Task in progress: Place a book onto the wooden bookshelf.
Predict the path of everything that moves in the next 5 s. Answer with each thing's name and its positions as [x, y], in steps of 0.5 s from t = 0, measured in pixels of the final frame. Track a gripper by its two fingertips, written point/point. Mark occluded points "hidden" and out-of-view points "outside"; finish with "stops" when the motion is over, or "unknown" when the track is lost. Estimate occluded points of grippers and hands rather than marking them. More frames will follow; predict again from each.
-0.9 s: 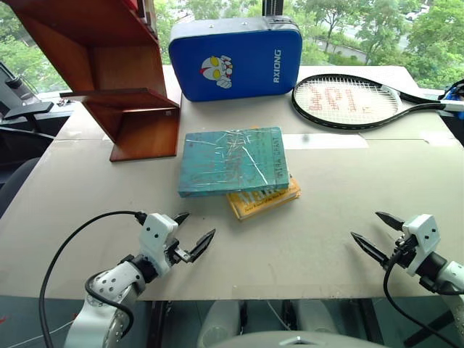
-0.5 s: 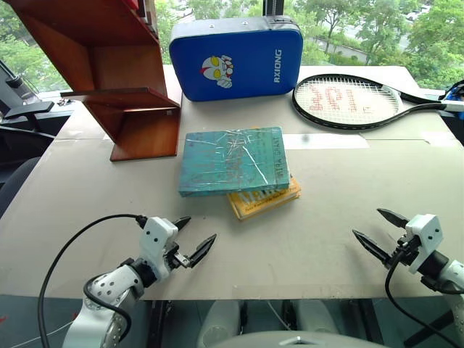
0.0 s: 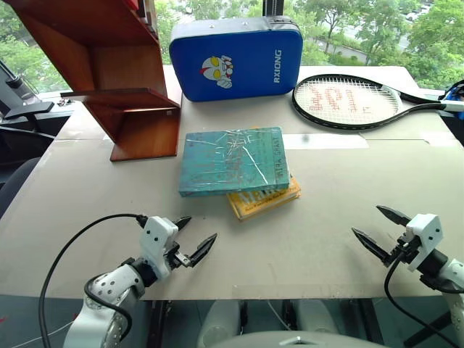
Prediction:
teal plastic-wrapped book: [233, 162] [236, 161] [241, 159] [243, 152] [223, 105] [203, 59] [153, 42] [103, 46] [117, 66] [124, 71] [136, 71]
left gripper: [192, 216]/[218, 233] [221, 205]/[223, 196] [224, 189]/[227, 170] [226, 179]/[228, 168] [199, 130]/[196, 115] [172, 81]/[163, 63] [132, 64]/[121, 43] [100, 64]/[90, 44] [102, 74]/[83, 31] [108, 88]/[76, 45] [188, 137]/[149, 110]
right gripper: [376, 206]/[352, 228] [366, 183]/[349, 217] [368, 184]/[349, 216] [365, 181]/[344, 212] [367, 151]/[349, 183] [369, 121]/[353, 153] [360, 106]/[347, 134] [359, 105]/[345, 132] [361, 107]/[344, 133] [363, 108]/[345, 134] [370, 110]/[349, 138]

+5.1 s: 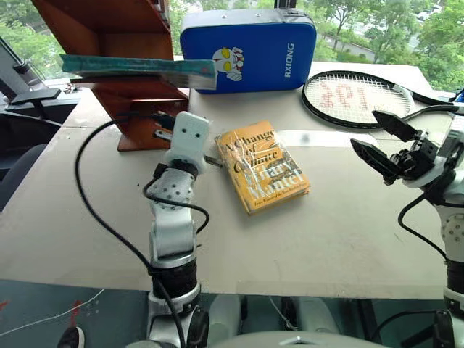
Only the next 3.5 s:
teal plastic-wrapped book: [139, 71] [137, 71] [129, 72] [119, 73] [115, 74] [118, 76] [122, 78] [124, 79]
left gripper: [207, 148]/[168, 125] [246, 99]/[215, 83] [237, 94]/[204, 82] [227, 89]/[193, 82] [218, 95]/[188, 92] [207, 141]/[198, 147] [197, 188]/[208, 202] [191, 215]/[215, 235]
right gripper: [372, 111]/[350, 139] [372, 108]/[349, 137] [369, 109]/[348, 137] [367, 108]/[347, 137] [366, 115]/[347, 145] [370, 152]/[350, 179] [374, 189]/[354, 213] [376, 211]/[356, 233]

